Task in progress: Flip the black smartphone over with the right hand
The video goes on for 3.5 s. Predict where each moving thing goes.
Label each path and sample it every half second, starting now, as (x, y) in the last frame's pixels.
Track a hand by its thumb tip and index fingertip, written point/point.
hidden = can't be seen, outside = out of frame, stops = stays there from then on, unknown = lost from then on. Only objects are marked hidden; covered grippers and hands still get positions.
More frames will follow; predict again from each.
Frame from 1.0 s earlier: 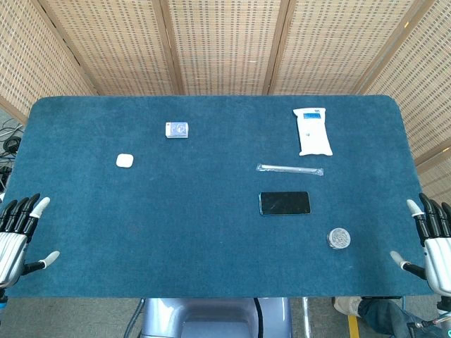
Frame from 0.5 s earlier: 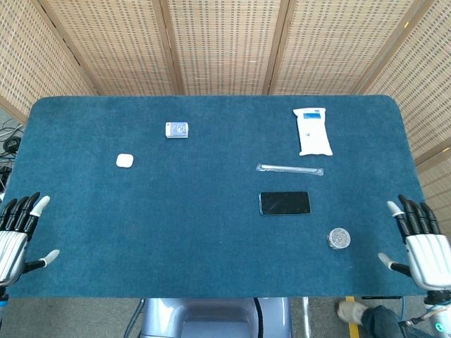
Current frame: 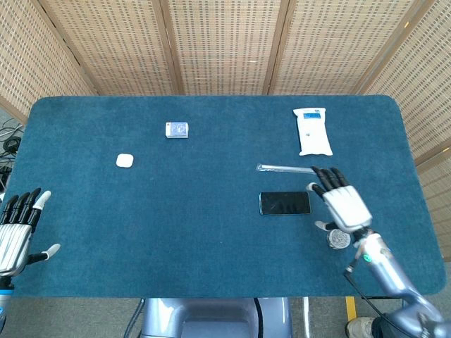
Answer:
black smartphone with light blue back: (285, 204) (285, 204) (285, 204) (285, 204) (279, 204) (269, 202) (269, 198) (282, 199)
right robot hand: (316, 223)/(308, 187) (280, 217)/(271, 184) (272, 217)/(266, 185) (269, 218)/(264, 187) (264, 218)/(259, 188) (252, 216)/(249, 185) (261, 211)/(260, 178) (300, 208)/(302, 171)

